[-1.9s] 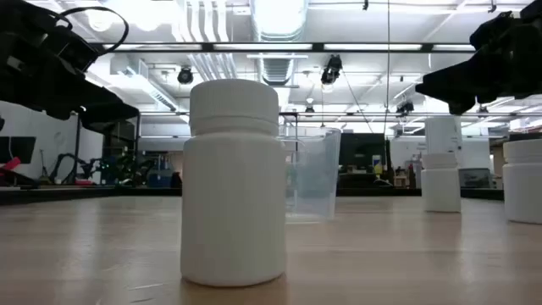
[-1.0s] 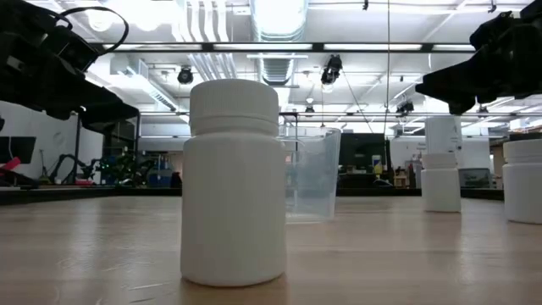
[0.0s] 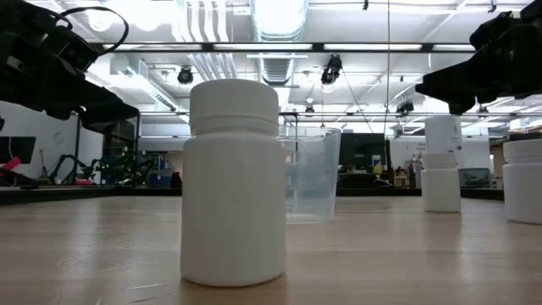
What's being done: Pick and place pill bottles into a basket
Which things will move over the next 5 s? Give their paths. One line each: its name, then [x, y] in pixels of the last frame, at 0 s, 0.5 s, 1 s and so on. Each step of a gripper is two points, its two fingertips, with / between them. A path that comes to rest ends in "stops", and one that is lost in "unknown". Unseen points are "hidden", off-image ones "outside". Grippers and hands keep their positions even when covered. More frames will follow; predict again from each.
robot's right gripper: [422, 80]/[414, 88] [422, 80]/[414, 88] [421, 57]/[414, 74] [418, 42]/[413, 63] outside/[440, 1] outside outside [438, 1]/[425, 18] [427, 40]/[410, 56] [430, 58]/[402, 78] [427, 102]/[400, 116]

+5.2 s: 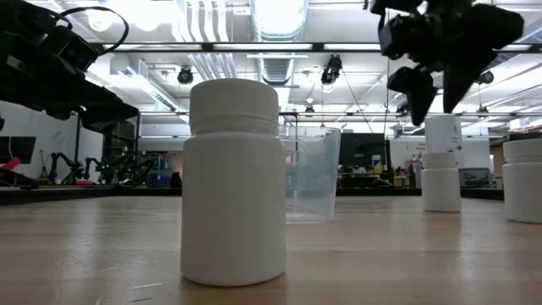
white pill bottle: [440, 182] [440, 182] [440, 182] [441, 182] [442, 182] [442, 179] [434, 140] [411, 95] [372, 91] [334, 87] [298, 85]
robot's right gripper: [444, 114]/[414, 126] [449, 133]/[417, 142] [451, 154]/[419, 160] [448, 162]/[419, 166] [444, 166]/[423, 169] [442, 166]/[428, 169] [434, 124]/[419, 130] [409, 80]/[397, 88] [348, 57]/[339, 66] [314, 41]/[304, 53] [297, 66]/[288, 76]

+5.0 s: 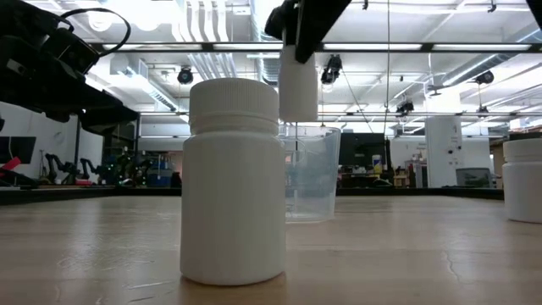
white pill bottle: [298, 83] [300, 118] [300, 144] [299, 157] [302, 161] [304, 161] [305, 164] [305, 177] stops
robot's right gripper: [297, 64]/[288, 74] [296, 101]/[286, 107] [294, 121]/[284, 126] [300, 141]/[289, 144] [303, 141]/[291, 144] [304, 141]/[290, 144] [308, 139]/[291, 144] [309, 139]/[291, 144] [304, 115]/[285, 124] [338, 68]/[314, 89] [416, 85]/[389, 106]

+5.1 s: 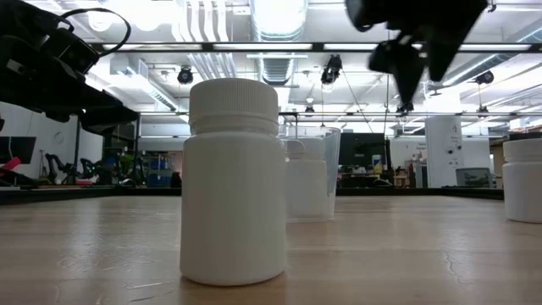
white pill bottle: [530, 181] [530, 181] [530, 181] [530, 181] [530, 181] [529, 181] [511, 170] [434, 119] [358, 84] [304, 88] [292, 116]
robot's right gripper: [431, 83]/[404, 104] [514, 77]/[470, 103] outside/[496, 122] outside/[490, 142] outside/[494, 160] outside/[498, 166] [530, 155]/[498, 160] [435, 92]/[420, 101] [348, 54]/[338, 65] [293, 65]/[285, 74] [290, 102]/[282, 108]

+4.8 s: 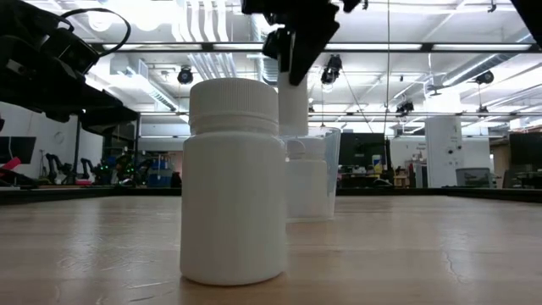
white pill bottle: [292, 103] [292, 135] [293, 154] [295, 166] [298, 178] stops
robot's right gripper: [291, 86]/[283, 93] [294, 122]/[286, 126] [287, 136]/[279, 139] [300, 153]/[291, 155] [302, 153]/[290, 155] [304, 149]/[289, 152] [298, 127]/[284, 132] [280, 61]/[271, 74] [273, 16]/[266, 38] [275, 2]/[267, 32] outside

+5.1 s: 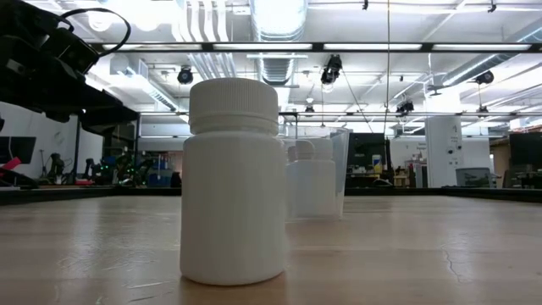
white pill bottle: [233, 183] [233, 183] [233, 183] [233, 183] [233, 183] [232, 182] [231, 181] [214, 148] [185, 95] [169, 48] [172, 27]
robot's right gripper: outside outside outside/[204, 49] [237, 11]/[205, 67] [227, 40]/[197, 87] [230, 84]/[202, 118] [239, 100]/[210, 128] [227, 112]/[213, 131] [206, 76]/[201, 100] outside/[167, 13] outside/[188, 22]

